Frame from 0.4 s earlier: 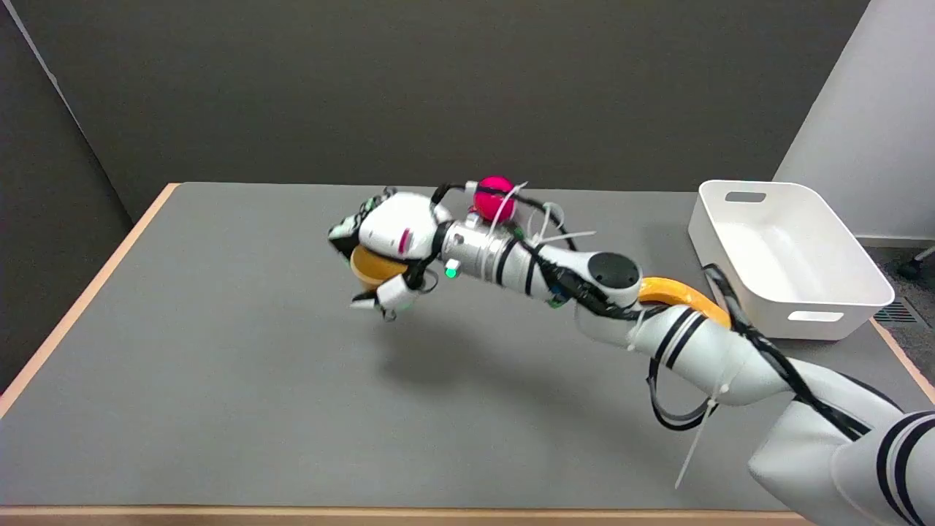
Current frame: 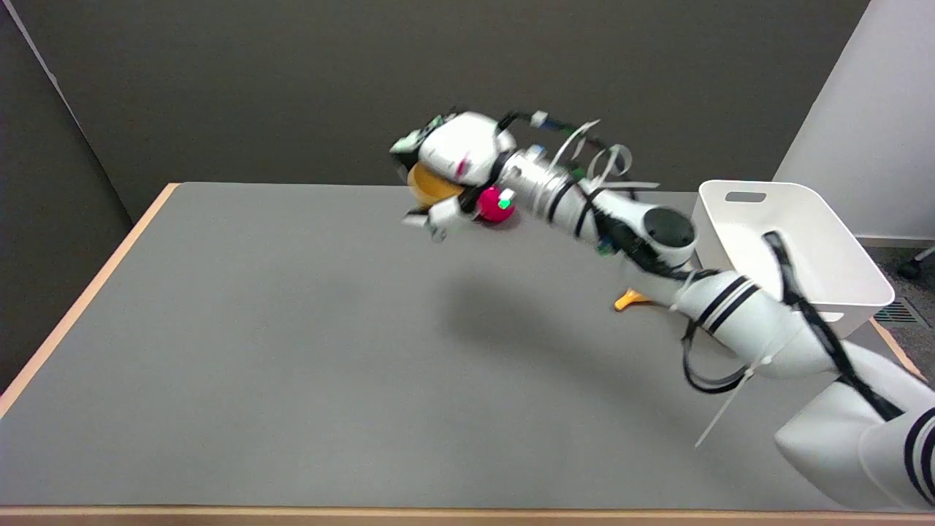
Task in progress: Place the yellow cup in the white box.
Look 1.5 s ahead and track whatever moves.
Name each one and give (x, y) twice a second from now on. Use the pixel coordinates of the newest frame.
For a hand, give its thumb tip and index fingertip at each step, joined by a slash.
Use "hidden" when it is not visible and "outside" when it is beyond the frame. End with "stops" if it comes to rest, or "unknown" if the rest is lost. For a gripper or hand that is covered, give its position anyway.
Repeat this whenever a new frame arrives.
yellow cup: (437, 191) (573, 99) (726, 101) (792, 158)
white robot hand: (405, 221)/(403, 171) (533, 123)/(548, 69) (681, 110)/(713, 61) (747, 162)/(781, 122)

